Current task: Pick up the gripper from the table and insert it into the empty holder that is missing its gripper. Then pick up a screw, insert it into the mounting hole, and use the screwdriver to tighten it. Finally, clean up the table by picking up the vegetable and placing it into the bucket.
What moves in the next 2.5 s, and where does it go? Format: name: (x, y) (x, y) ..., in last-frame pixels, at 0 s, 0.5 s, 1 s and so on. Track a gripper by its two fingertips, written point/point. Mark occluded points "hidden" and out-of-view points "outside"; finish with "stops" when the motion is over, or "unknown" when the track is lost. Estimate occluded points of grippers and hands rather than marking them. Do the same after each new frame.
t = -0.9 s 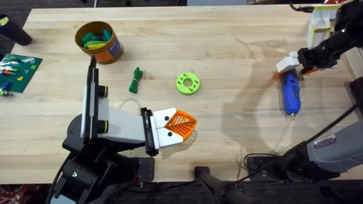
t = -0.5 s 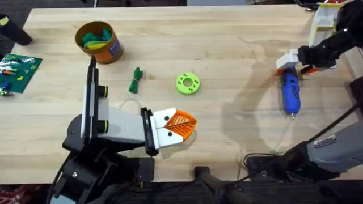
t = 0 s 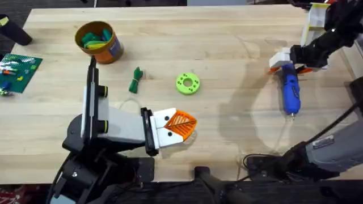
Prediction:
right gripper: (267, 73)/(297, 73) (265, 80)/(296, 81) (266, 81)/(296, 81) (266, 81)/(297, 82) (274, 80)/(291, 81) (276, 79)/(287, 81)

